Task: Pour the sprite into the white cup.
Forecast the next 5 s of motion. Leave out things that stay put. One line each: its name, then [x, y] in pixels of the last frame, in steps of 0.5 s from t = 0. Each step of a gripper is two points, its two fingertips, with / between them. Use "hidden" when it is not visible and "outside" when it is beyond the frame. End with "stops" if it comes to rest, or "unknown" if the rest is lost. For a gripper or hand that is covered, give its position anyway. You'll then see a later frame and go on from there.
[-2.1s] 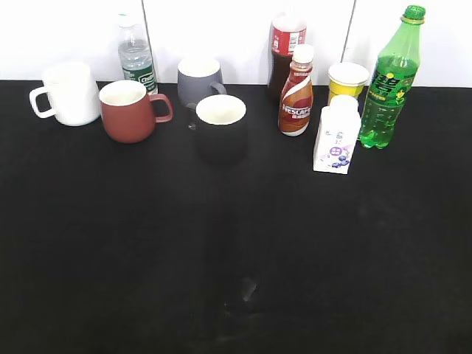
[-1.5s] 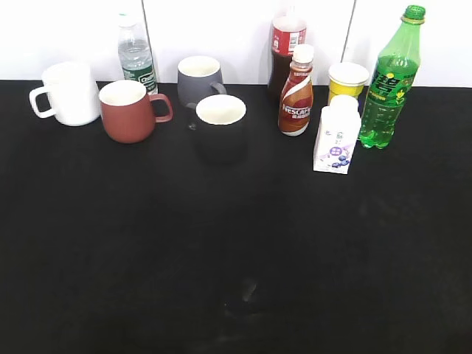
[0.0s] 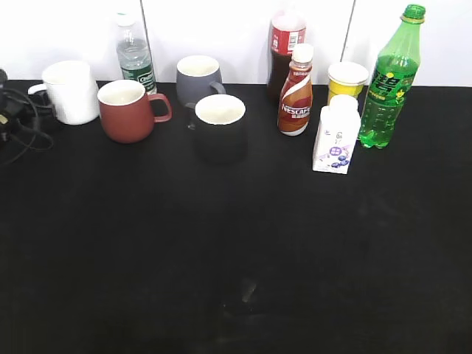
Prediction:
white mug: [70, 94] [89, 100] [109, 106] [117, 109] [119, 110] [120, 111] [126, 116] [140, 128] [148, 133] stops
green sprite bottle: [391, 83] [391, 83] [391, 83] [391, 83] [391, 82] [398, 62] [350, 15] [240, 36] [239, 36] [242, 26] [243, 20]
robot's left gripper: [13, 99]/[42, 97] [29, 88]/[32, 88] [14, 62]/[18, 63] [85, 81]/[89, 82] [85, 81]/[88, 82] [85, 81]/[89, 82] [91, 83]/[95, 84] [117, 86]/[120, 88] [126, 93]/[129, 95] stops
robot's right gripper: outside outside outside [425, 120]/[460, 123] [375, 112]/[411, 107] [364, 112]/[386, 106] [306, 32]/[331, 17] [257, 63]/[269, 29] [268, 30]/outside [275, 15]/outside [281, 6]/outside

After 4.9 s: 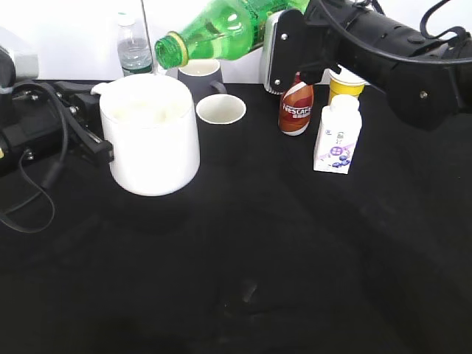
white mug: [148, 134] [148, 135] [148, 136] [142, 129] [50, 72] [58, 87] [71, 95] stops
green sprite bottle: [243, 20] [243, 19] [243, 18] [238, 6] [277, 5] [277, 9] [303, 10] [415, 16] [425, 57] [405, 79] [405, 80]
robot's left gripper: [126, 92]/[129, 94] [126, 92]/[129, 94] [126, 94]/[129, 96] [123, 90]/[127, 92] outside [31, 87]/[34, 86] [30, 94]/[48, 93] outside/[7, 72] [25, 95]/[50, 98] [24, 102]/[49, 104] outside/[7, 255]
robot's right gripper: [281, 6]/outside [282, 0]/outside outside [262, 3]/outside [251, 12]/[278, 0] [252, 19]/[278, 8] [252, 19]/[278, 9] outside [391, 101]/[413, 99] [383, 109]/[418, 107] [419, 203]/[464, 197]

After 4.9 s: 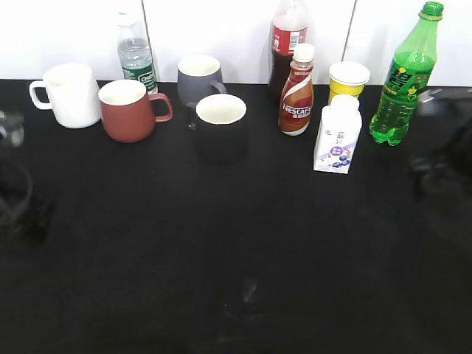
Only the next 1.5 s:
robot's left gripper: [5, 237]/[42, 239] outside stops
robot's right gripper: [419, 194]/[462, 193] outside stops

